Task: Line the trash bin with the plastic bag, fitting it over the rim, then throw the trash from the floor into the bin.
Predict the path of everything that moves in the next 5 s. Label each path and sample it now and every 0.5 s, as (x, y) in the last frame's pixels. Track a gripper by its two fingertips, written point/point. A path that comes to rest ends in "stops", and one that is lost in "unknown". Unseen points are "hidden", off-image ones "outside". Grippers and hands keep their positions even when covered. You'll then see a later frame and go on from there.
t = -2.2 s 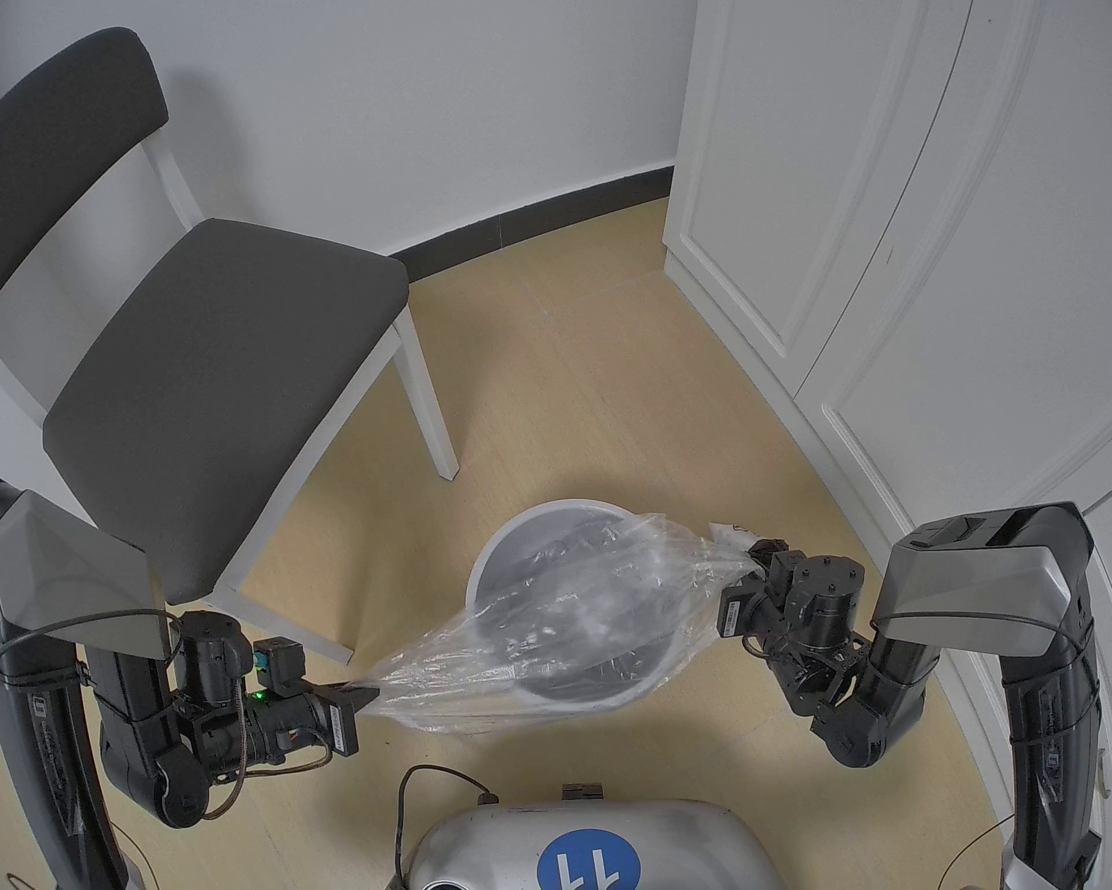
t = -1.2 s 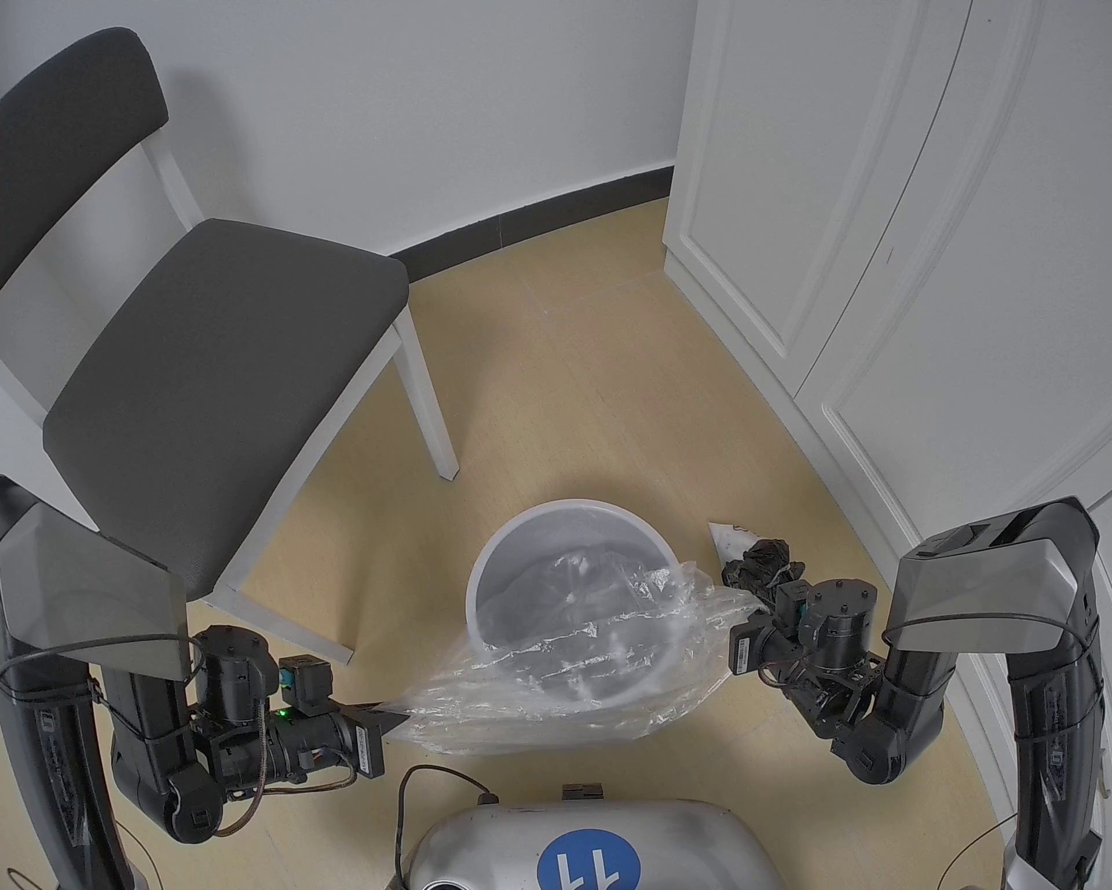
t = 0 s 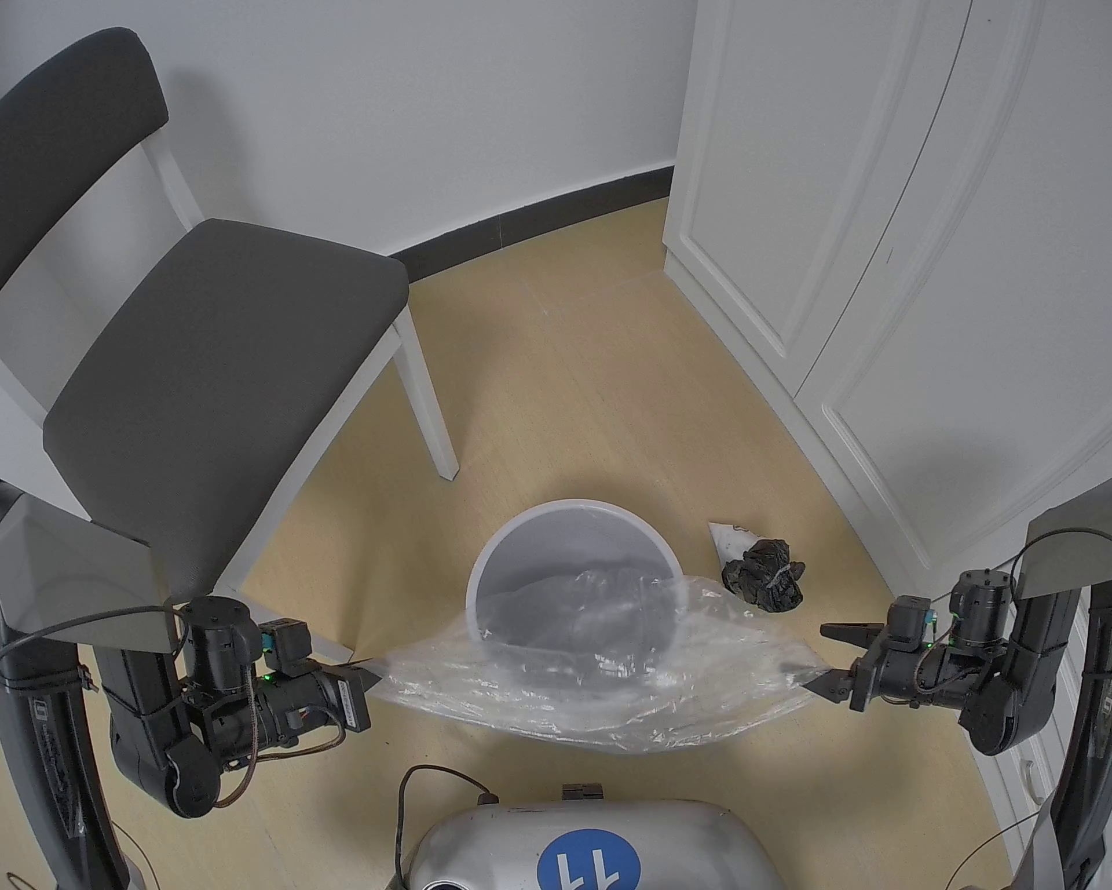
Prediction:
clear plastic bag: (591, 664) (594, 647) (591, 647) (586, 649) (575, 650) (559, 650) stops
robot's left gripper: (384, 664)/(387, 665) (377, 652)/(380, 653) (376, 668)/(379, 669) (391, 709)/(395, 710) (394, 648)/(398, 648) (384, 606)/(387, 606) stops
robot's right gripper: (784, 669)/(822, 631) (830, 686)/(847, 655) (815, 674)/(843, 644) (767, 648)/(824, 616) (695, 686)/(767, 639) (612, 711)/(683, 639) (530, 714)/(594, 635) (516, 735)/(575, 652) (532, 732)/(590, 656) (553, 682)/(617, 617) (546, 684)/(605, 607)

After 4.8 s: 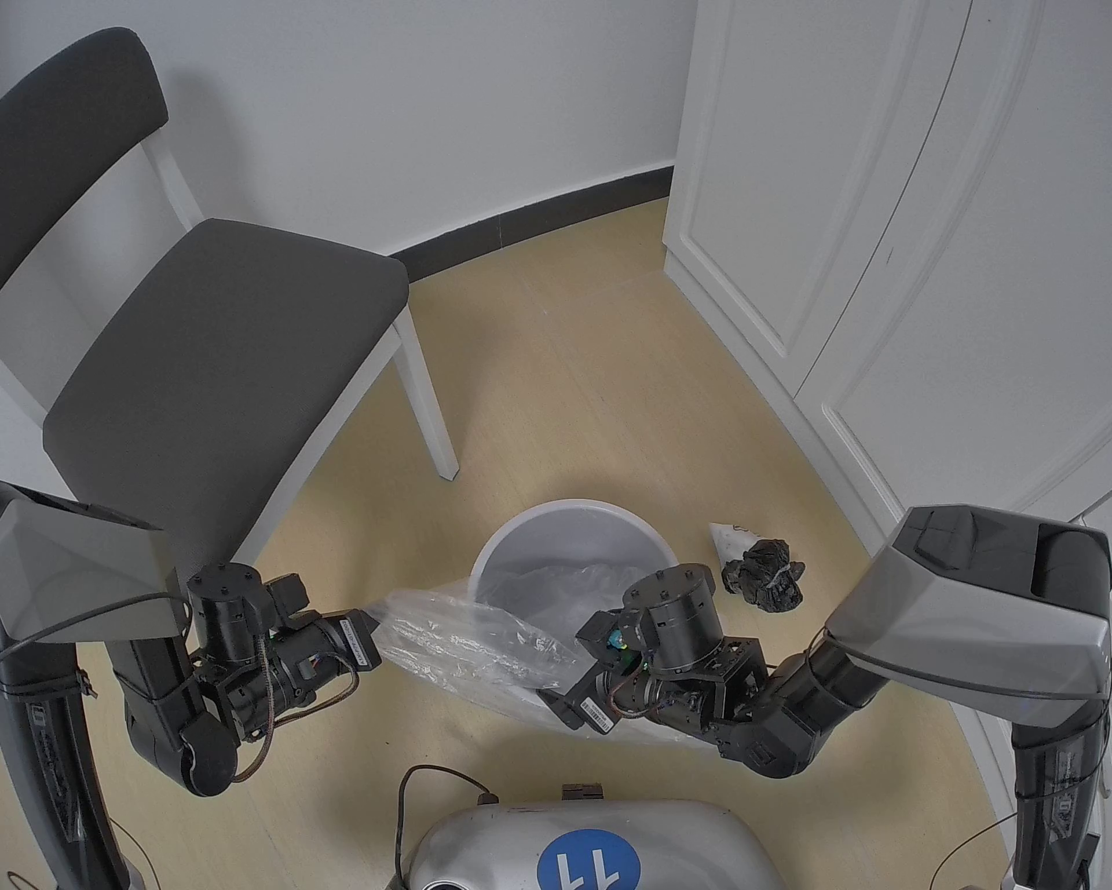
clear plastic bag: (556, 650) (556, 648) (556, 645) (555, 644) (554, 644) (553, 639) (556, 618) (558, 596) (572, 579) (566, 589) (557, 601)
robot's left gripper: (382, 608)/(385, 607) (381, 608)/(385, 607) (378, 604)/(382, 604) (378, 606)/(382, 605) (365, 619)/(397, 615) (347, 629)/(413, 619) (347, 631)/(414, 625) (348, 625)/(416, 619) (346, 615)/(414, 609) (346, 614)/(414, 608) (354, 617)/(423, 613)
robot's right gripper: (543, 687)/(606, 617) (547, 696)/(598, 615) (556, 681)/(599, 598) (555, 634)/(603, 544) (550, 630)/(599, 538) (558, 605)/(568, 587) (576, 540)/(579, 535) (580, 465)/(583, 462) (605, 423)/(609, 421) (555, 428)/(619, 394) (557, 512)/(632, 455)

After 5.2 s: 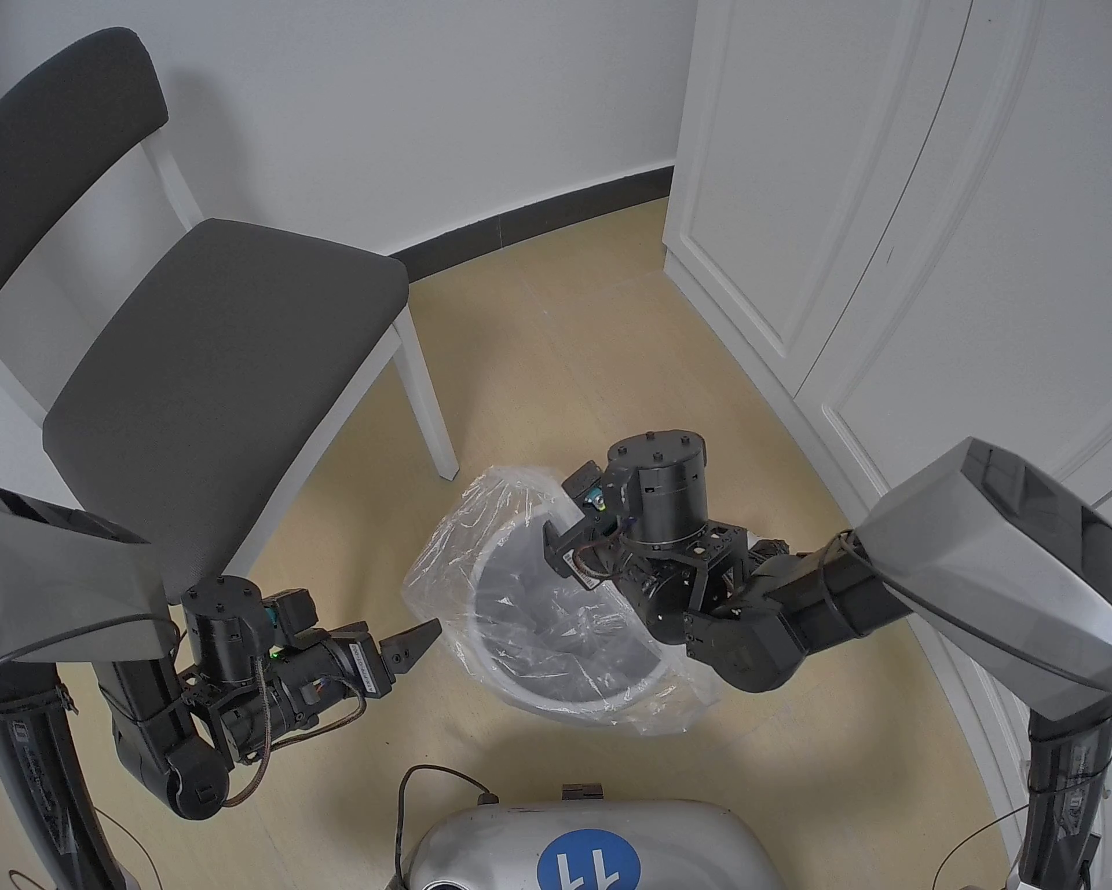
clear plastic bag: (558, 601) (556, 601) (561, 598) (573, 591) (584, 593) (589, 588) (588, 585) (585, 587) (584, 592) (584, 609) (583, 625)
robot's left gripper: (365, 627)/(436, 624) (372, 637)/(443, 636) (380, 639)/(451, 640) (409, 584)/(487, 598) (381, 547)/(466, 556) (401, 543)/(483, 547) (397, 521)/(476, 516) (398, 513)/(475, 503) (400, 520)/(475, 509) (395, 557)/(469, 550) (378, 560)/(454, 555)
robot's right gripper: (554, 521)/(632, 457) (576, 624)/(640, 544) (649, 582)/(719, 512) (686, 515)/(769, 468) (711, 515)/(796, 488) (719, 502)/(802, 486) (714, 486)/(792, 478) (692, 473)/(768, 475) (683, 491)/(757, 492) (680, 531)/(751, 525) (693, 536)/(768, 522)

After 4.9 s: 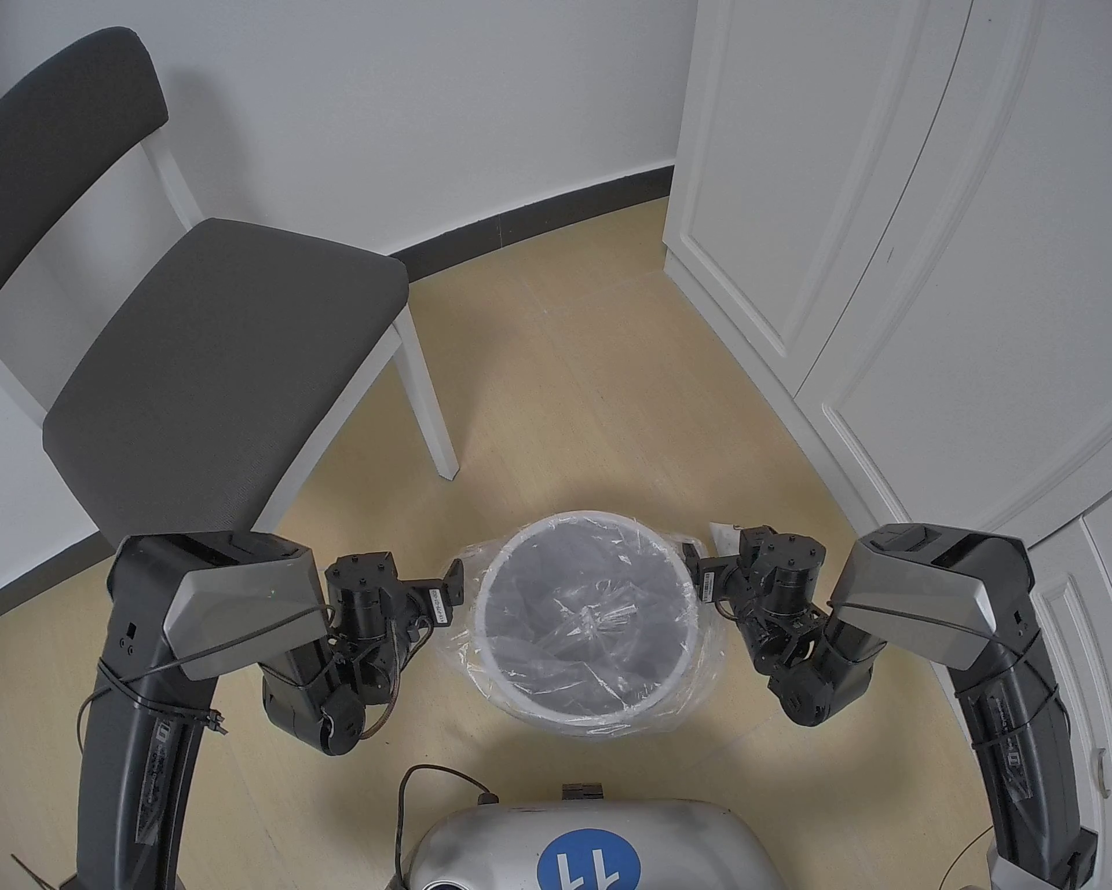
robot's left gripper: (381, 567)/(456, 562) (362, 544)/(444, 545) (414, 573)/(506, 593) (463, 584)/(558, 617) (467, 590)/(558, 622) (459, 574)/(542, 612) (436, 593)/(511, 645) (388, 599)/(467, 656) (399, 591)/(479, 647) (377, 648)/(462, 689) (372, 650)/(453, 675)
robot's right gripper: (690, 539)/(763, 529) (712, 576)/(786, 545) (714, 609)/(785, 573) (671, 656)/(741, 615) (681, 657)/(754, 608) (708, 645)/(781, 587) (716, 635)/(790, 578) (716, 633)/(790, 576) (715, 634)/(789, 577) (714, 639)/(787, 582) (709, 644)/(781, 587)

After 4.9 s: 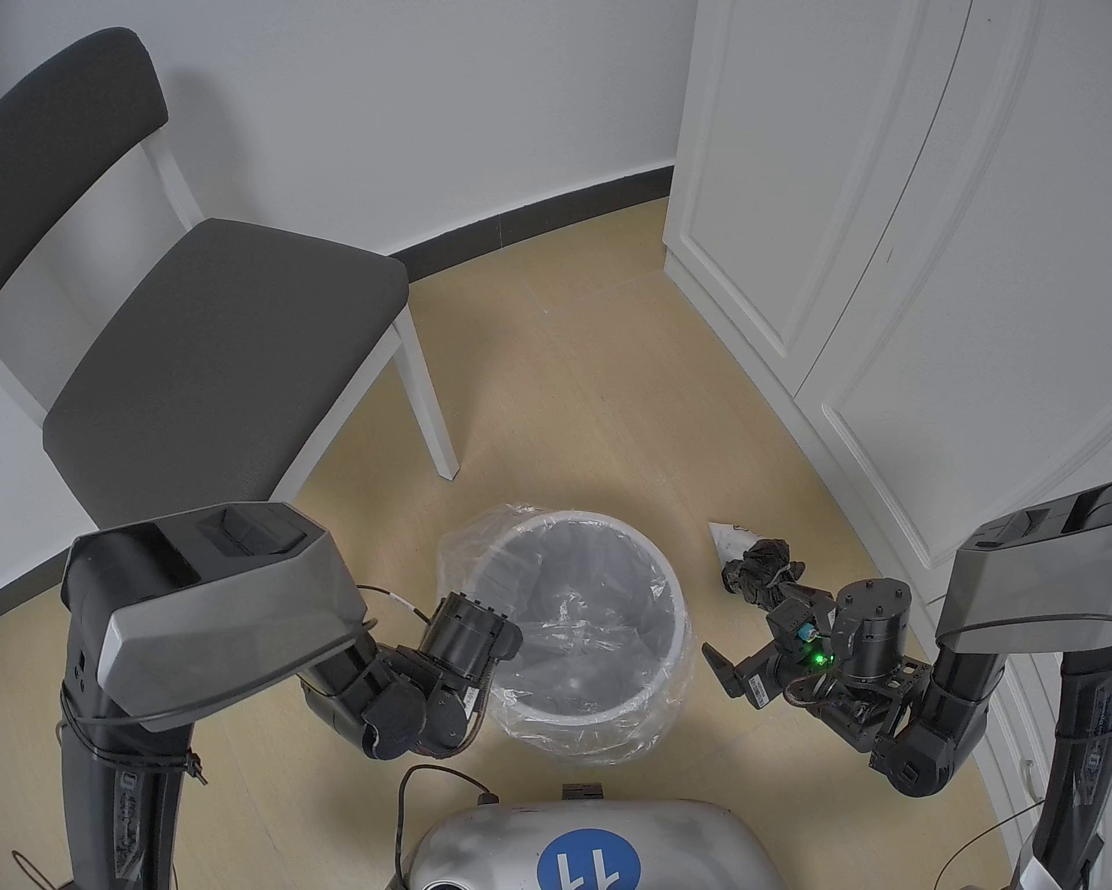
robot's left gripper: (377, 651)/(458, 679) (352, 633)/(442, 647) (336, 616)/(427, 619) (349, 596)/(431, 594) (343, 578)/(424, 573) (355, 551)/(441, 550) (361, 575)/(444, 575) (363, 587)/(442, 586) (331, 573)/(414, 571) (307, 589)/(398, 595) (308, 610)/(405, 632)
robot's right gripper: (709, 644)/(782, 587) (707, 635)/(781, 579) (707, 627)/(781, 573) (714, 620)/(787, 569) (721, 618)/(793, 570) (721, 622)/(792, 572) (721, 624)/(792, 575) (722, 626)/(793, 577) (721, 631)/(791, 580) (748, 622)/(820, 571) (769, 600)/(842, 571)

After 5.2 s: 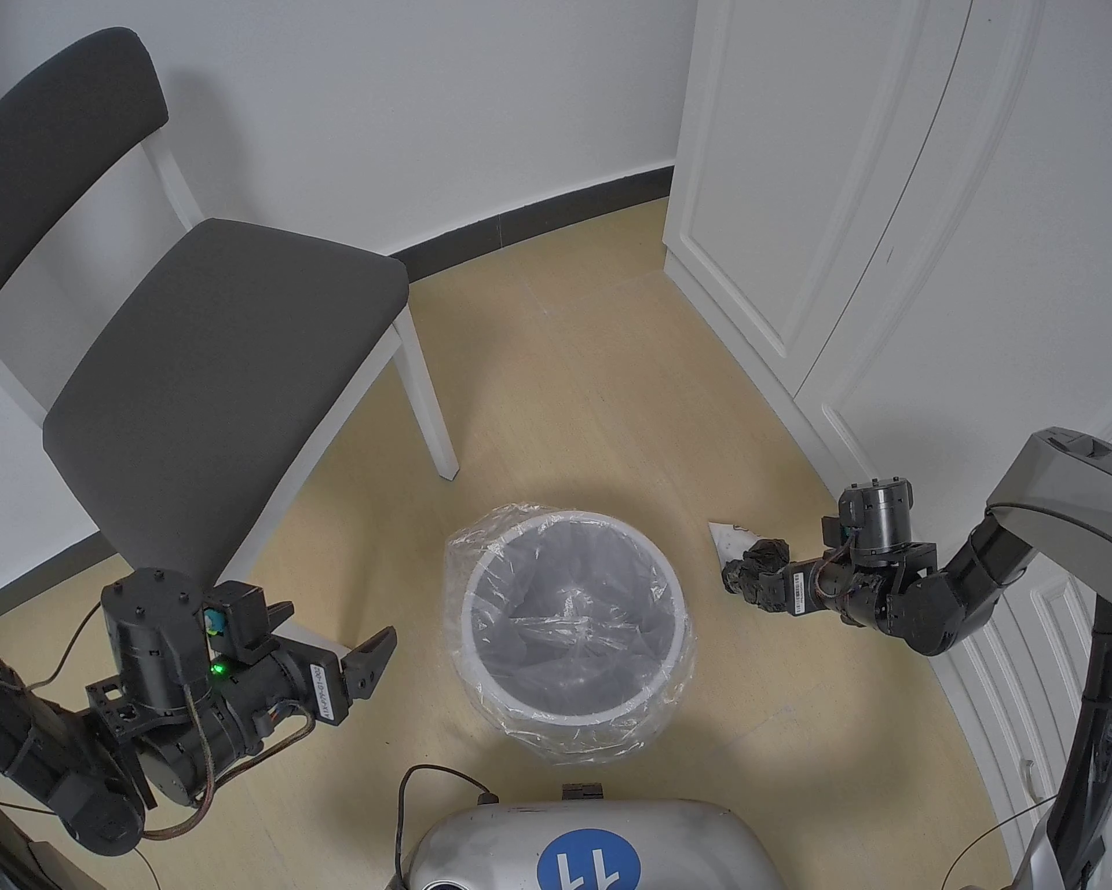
crumpled black and white trash: (758, 568) (758, 568) (758, 568) (757, 568) (758, 562) (754, 534) (650, 526) (572, 556) (544, 607) (561, 626) (554, 638)
robot's left gripper: (292, 608)/(390, 631) (276, 619)/(373, 644) (277, 625)/(374, 651) (276, 624)/(373, 648) (275, 625)/(372, 650) (264, 620)/(361, 643) (247, 585)/(343, 603) (241, 574)/(339, 589) (241, 573)/(338, 587) (244, 579)/(342, 592) (250, 582)/(347, 595)
robot's right gripper: (767, 575)/(838, 558) (745, 570)/(809, 565) (735, 557)/(795, 563) (728, 549)/(785, 560) (761, 560)/(765, 560) (772, 507)/(776, 506) (674, 478)/(680, 477) (576, 557)/(582, 556) (554, 591)/(560, 591) (565, 603)/(570, 604) (568, 625)/(573, 625)

